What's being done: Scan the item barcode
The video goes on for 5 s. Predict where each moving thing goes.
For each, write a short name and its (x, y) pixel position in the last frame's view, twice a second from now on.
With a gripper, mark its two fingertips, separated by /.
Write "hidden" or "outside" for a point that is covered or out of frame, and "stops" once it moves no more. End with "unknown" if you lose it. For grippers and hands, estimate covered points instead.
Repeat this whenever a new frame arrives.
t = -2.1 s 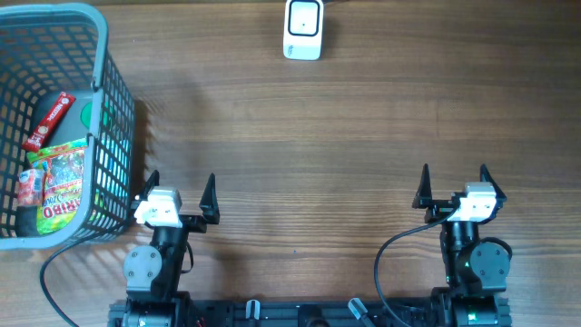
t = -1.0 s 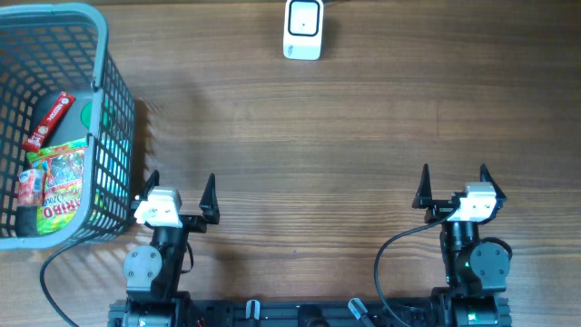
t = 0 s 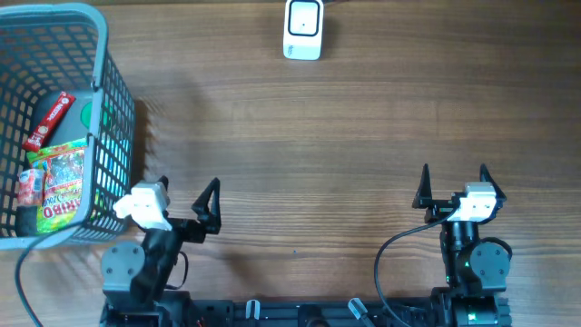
robot's left gripper: (168, 177)/(213, 180) (180, 146)/(224, 153) (122, 83)/(180, 80) (16, 124)/(43, 81) (42, 141)/(65, 99) (55, 149)/(76, 109) (51, 161)/(73, 120) (83, 132)/(105, 95) (98, 136)/(114, 111) (63, 158)/(77, 129) (78, 128)/(99, 90)

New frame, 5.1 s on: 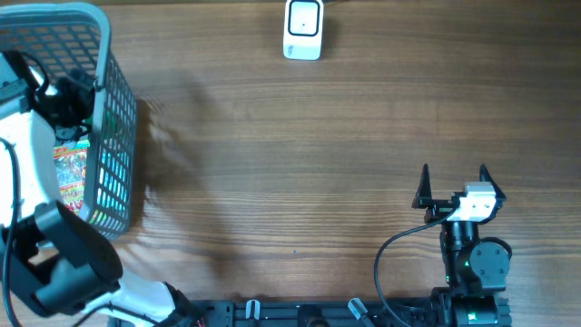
jar with green lid: (98, 116) (93, 110) (88, 104) (125, 74) (228, 69) (305, 135) (325, 154) stops
robot's left gripper: (83, 124)/(105, 86) (102, 140)/(123, 104) (115, 140)/(127, 120) (48, 74)/(64, 48) (252, 87)/(280, 78) (303, 137)/(319, 118) (324, 172)/(339, 141) (307, 142)/(339, 100) (15, 175)/(17, 107) (74, 183)/(86, 135) (93, 216)/(105, 171)

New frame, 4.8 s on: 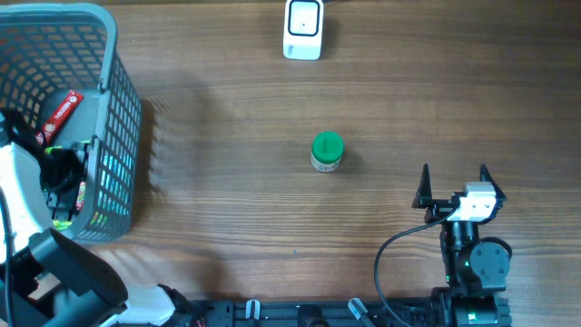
grey plastic basket: (66, 125) (66, 125) (66, 125) (66, 125) (67, 128) (68, 139) stops
light teal wipes pack: (114, 176) (114, 176) (114, 176) (114, 176) (115, 177) (118, 178) (33, 35) (287, 145) (280, 165) (278, 174) (278, 174)
small red and white packet: hidden hidden hidden hidden (34, 186) hidden (40, 203) (40, 203) (40, 203) (40, 203) hidden
green Haribo candy bag: (66, 186) (66, 186) (66, 186) (66, 186) (68, 189) (74, 201) stops
red Nescafe stick sachet: (56, 120) (56, 120) (56, 120) (56, 120) (58, 122) (65, 135) stops
robot's left gripper: (89, 210)/(100, 165) (108, 218)/(116, 183) (102, 185)/(102, 185) (70, 199)/(80, 151) (108, 202)/(115, 162) (125, 170)/(125, 169) (33, 58)/(33, 58) (269, 146)/(269, 146) (245, 158)/(279, 144) (17, 136)/(54, 79) (40, 208)/(37, 160)

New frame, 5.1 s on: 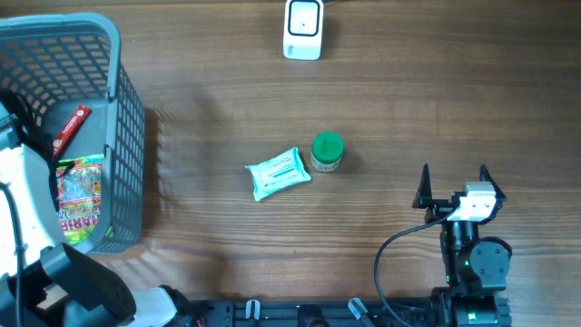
jar with green lid: (327, 152) (327, 152) (327, 152) (327, 152) (327, 152) (327, 152) hidden (323, 150) (316, 146) stops
small red and white packet: hidden hidden hidden hidden hidden (225, 96) (385, 142) hidden hidden (344, 170) (344, 170)
robot's left gripper: (37, 208)/(34, 161) (43, 218)/(44, 175) (45, 219)/(52, 177) (42, 218)/(46, 194) outside (246, 87)/(262, 76) (373, 167)/(395, 169) (346, 169)/(368, 171) (328, 168)/(370, 169) (301, 173)/(349, 172) outside

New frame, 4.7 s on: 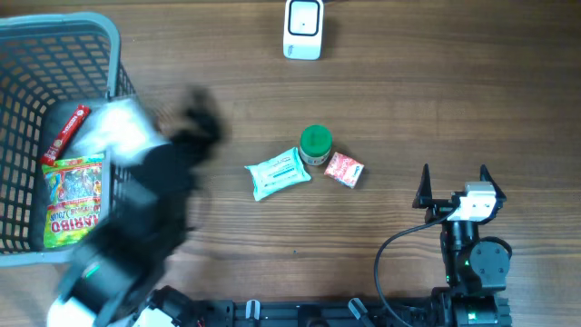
green Haribo candy bag: (74, 201) (74, 201) (77, 201) (80, 201) (82, 200) (83, 193) (109, 136) (177, 68) (236, 160) (227, 175) (223, 182)
robot's left gripper: (142, 125)/(185, 91) (0, 193)/(6, 141) (56, 195)/(92, 165) (66, 199)/(105, 175) (58, 195)/(105, 179) (87, 204)/(112, 195) (36, 130)/(36, 130) (225, 83)/(225, 83) (239, 151)/(239, 151) (218, 138)/(258, 114) (10, 84)/(44, 25)

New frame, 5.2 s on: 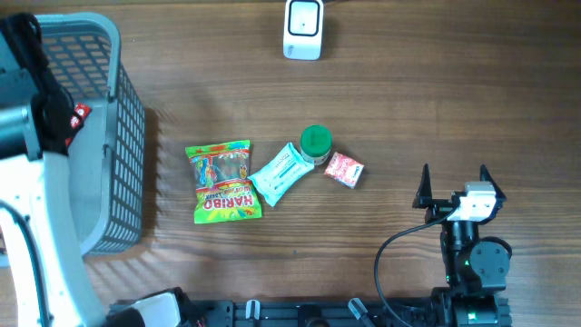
red Nescafe stick sachet: (67, 135) hidden (69, 136) (77, 136) (88, 136) (93, 137) (97, 115) (102, 77) (106, 38) (209, 102) (264, 144)
robot's left gripper: outside (40, 119)/(87, 98) (56, 136)/(102, 137) (83, 127)/(109, 130) (104, 131)/(104, 131) (68, 148)/(101, 121) (94, 165)/(134, 148) (105, 153)/(105, 152) (111, 68)/(111, 68) (266, 142)/(266, 142) (259, 162)/(259, 162)

